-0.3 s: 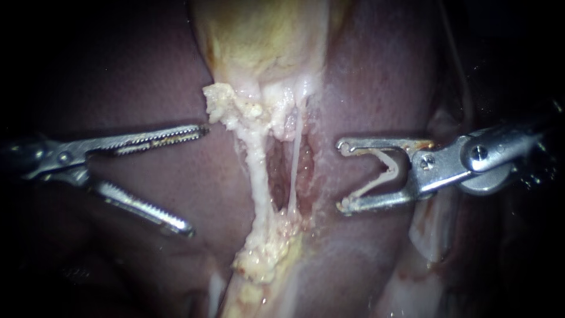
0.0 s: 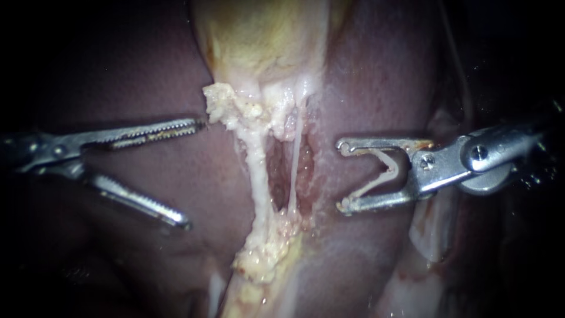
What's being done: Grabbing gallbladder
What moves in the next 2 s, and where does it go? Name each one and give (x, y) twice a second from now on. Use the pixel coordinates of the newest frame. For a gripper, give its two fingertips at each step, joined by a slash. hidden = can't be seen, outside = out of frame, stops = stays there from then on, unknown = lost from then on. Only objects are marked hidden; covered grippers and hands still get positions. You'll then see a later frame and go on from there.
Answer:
yellowish gallbladder: (263, 55) (265, 55) (270, 55) stops
left gripper: (204, 122)/(188, 224) (212, 87)/(207, 174) (225, 74)/(230, 134) (237, 91)/(245, 116) (237, 97)/(242, 110)

